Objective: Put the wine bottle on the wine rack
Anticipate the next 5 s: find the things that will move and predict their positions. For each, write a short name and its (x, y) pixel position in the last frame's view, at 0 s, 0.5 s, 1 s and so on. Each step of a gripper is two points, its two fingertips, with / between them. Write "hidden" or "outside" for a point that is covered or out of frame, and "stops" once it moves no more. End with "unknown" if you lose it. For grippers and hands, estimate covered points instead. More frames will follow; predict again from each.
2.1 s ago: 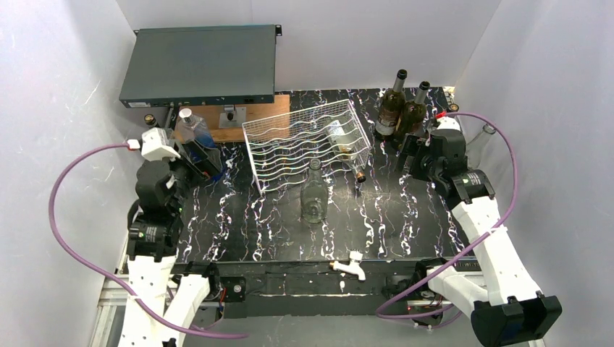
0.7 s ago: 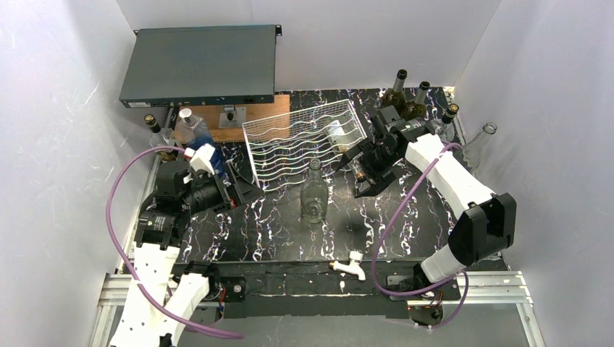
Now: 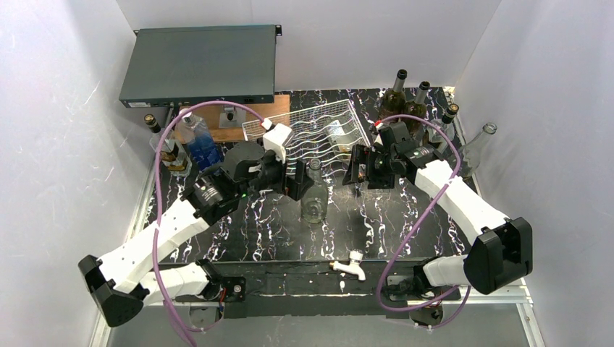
clear glass bottle: (314, 196) (314, 196) (312, 197) (308, 199) (320, 153) (328, 133) (329, 125) (323, 126) (320, 134) (315, 138) (331, 140)
robot's left gripper: (290, 163)/(313, 181) (306, 154)/(327, 170) (316, 163)/(323, 168) (318, 158)/(324, 164) (325, 108)/(333, 115) (347, 97)/(352, 105) (347, 90)/(352, 98) (350, 108)/(354, 115) (329, 133)/(334, 140) (315, 158)/(321, 163) (313, 173)/(321, 176)
robot's right gripper: (343, 182)/(368, 187) (347, 186)/(372, 189) (347, 191)/(372, 203) (339, 184)/(361, 202) (336, 175)/(357, 195) (333, 168)/(352, 189) (335, 175)/(356, 194) (338, 178)/(359, 195) (347, 171)/(370, 182) (340, 162)/(362, 170) (334, 160)/(352, 174)

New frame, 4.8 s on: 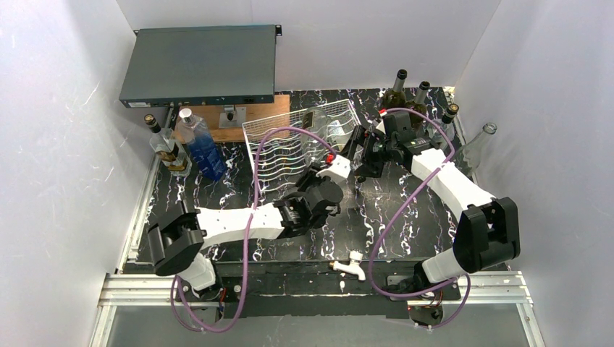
clear glass bottle: (316, 138) (349, 143) (350, 144) (347, 144) (338, 159) (337, 177) (342, 191) (345, 198) (345, 201) stops
robot's left gripper: (312, 169)/(320, 173) (333, 190)/(340, 195) (335, 192)/(342, 197) (334, 193)/(342, 197) (324, 182)/(350, 201) (255, 185)/(285, 193) (250, 190)/(281, 196) stops
robot's right gripper: (335, 160)/(354, 172) (334, 162)/(352, 176) (333, 163)/(354, 173) (330, 167)/(350, 173) (325, 175)/(344, 175) (333, 197)/(351, 195) (340, 216)/(357, 214) (347, 218)/(365, 215) (348, 219)/(365, 216) (346, 219)/(370, 215) (354, 228)/(373, 225)

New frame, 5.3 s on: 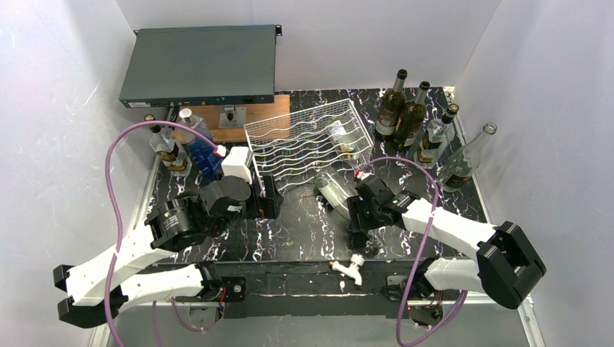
clear glass bottle: (342, 202) (339, 198) (335, 192) (330, 180) (324, 169) (323, 163) (322, 159) stops
robot's left gripper: (253, 193)/(283, 198) (252, 193)/(282, 199) (253, 193)/(282, 199) (252, 194)/(281, 199) (247, 197)/(277, 201) (245, 198)/(274, 202) (244, 199)/(273, 203) (242, 195)/(273, 199) (236, 176)/(269, 178) (188, 142)/(224, 140) (172, 109)/(203, 105)
robot's right gripper: (352, 227)/(370, 224) (347, 224)/(361, 220) (344, 218)/(357, 213) (337, 210)/(351, 206) (327, 190)/(340, 188) (325, 185)/(338, 182) (316, 179)/(337, 173) (319, 184)/(344, 176) (333, 177)/(359, 169) (327, 185)/(353, 178) (329, 189)/(354, 182)

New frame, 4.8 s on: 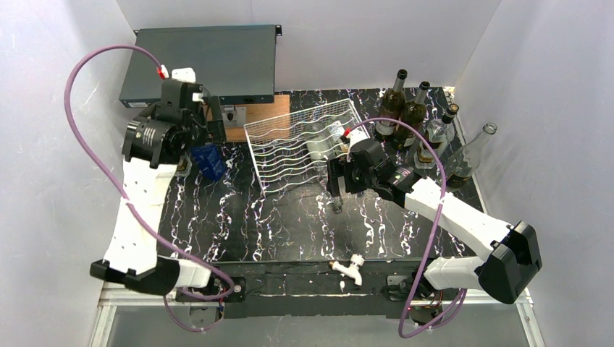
blue square bottle: (201, 147) (201, 147) (201, 147) (201, 147) (202, 154) (203, 162) (221, 179) (244, 200) (254, 221) (261, 241) (260, 243)
robot's left gripper: (179, 134)/(216, 131) (174, 108)/(202, 104) (176, 107)/(198, 104) (181, 108)/(196, 106) (186, 109)/(195, 108) (187, 133)/(196, 132) (220, 159)/(229, 160) (253, 187)/(260, 187) (279, 216)/(279, 216) (230, 192)/(261, 190) (192, 194)/(226, 189)
robot's right gripper: (327, 187)/(353, 180) (329, 189)/(354, 182) (329, 189)/(354, 181) (329, 189)/(354, 181) (329, 189)/(354, 181) (328, 191)/(353, 183) (321, 193)/(345, 188) (315, 192)/(339, 190) (313, 195)/(336, 191) (283, 237)/(302, 221) (248, 243)/(270, 224)

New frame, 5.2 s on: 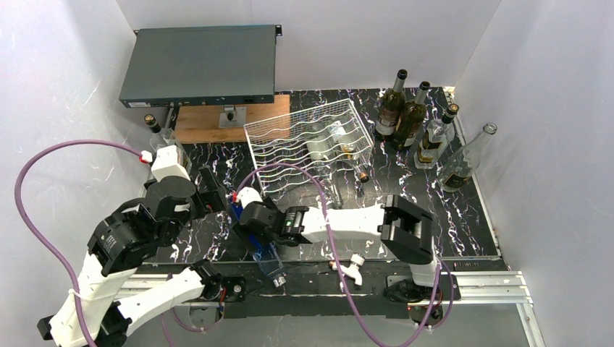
blue square bottle: (259, 243) (262, 243) (279, 242) (307, 237) (321, 222) (320, 209) (312, 203) stops
robot's left gripper: (192, 194)/(225, 189) (189, 196)/(222, 192) (189, 196)/(223, 192) (195, 195)/(228, 192) (200, 194)/(233, 191) (202, 195)/(235, 192) (209, 197)/(241, 194) (218, 200)/(249, 198) (235, 189)/(263, 184) (248, 170)/(265, 170) (253, 164)/(260, 165)
robot's right gripper: (247, 243)/(269, 224) (249, 240)/(266, 227) (268, 247)/(281, 231) (305, 231)/(320, 217) (307, 215)/(324, 205) (309, 201)/(327, 195) (300, 195)/(318, 189) (290, 192)/(315, 182) (308, 210)/(333, 199) (319, 239)/(339, 230) (321, 246)/(333, 241)

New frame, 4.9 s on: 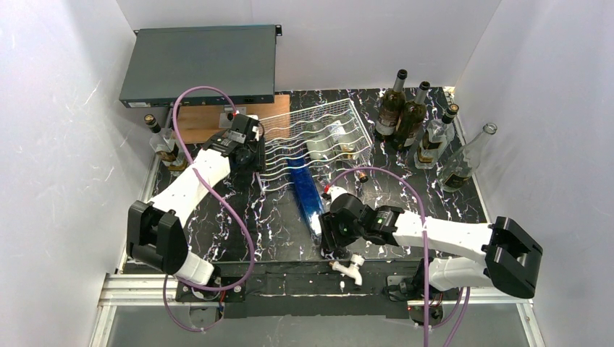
blue square bottle: (310, 203) (309, 201) (306, 194) (302, 179) (300, 174) stops
robot's left gripper: (251, 166)/(262, 167) (256, 165)/(260, 165) (258, 165)/(261, 166) (258, 165)/(261, 165) (258, 165)/(261, 165) (257, 165)/(261, 165) (254, 166)/(265, 169) (242, 161)/(270, 167) (195, 139)/(227, 135) (131, 124)/(162, 110) (131, 120)/(156, 108)
robot's right gripper: (322, 245)/(336, 239) (318, 242)/(328, 239) (315, 232)/(325, 228) (308, 214)/(318, 211) (307, 207)/(317, 204) (303, 207)/(318, 201) (299, 202)/(322, 193) (312, 188)/(338, 178) (324, 182)/(351, 171) (331, 179)/(359, 168) (334, 181)/(361, 171)

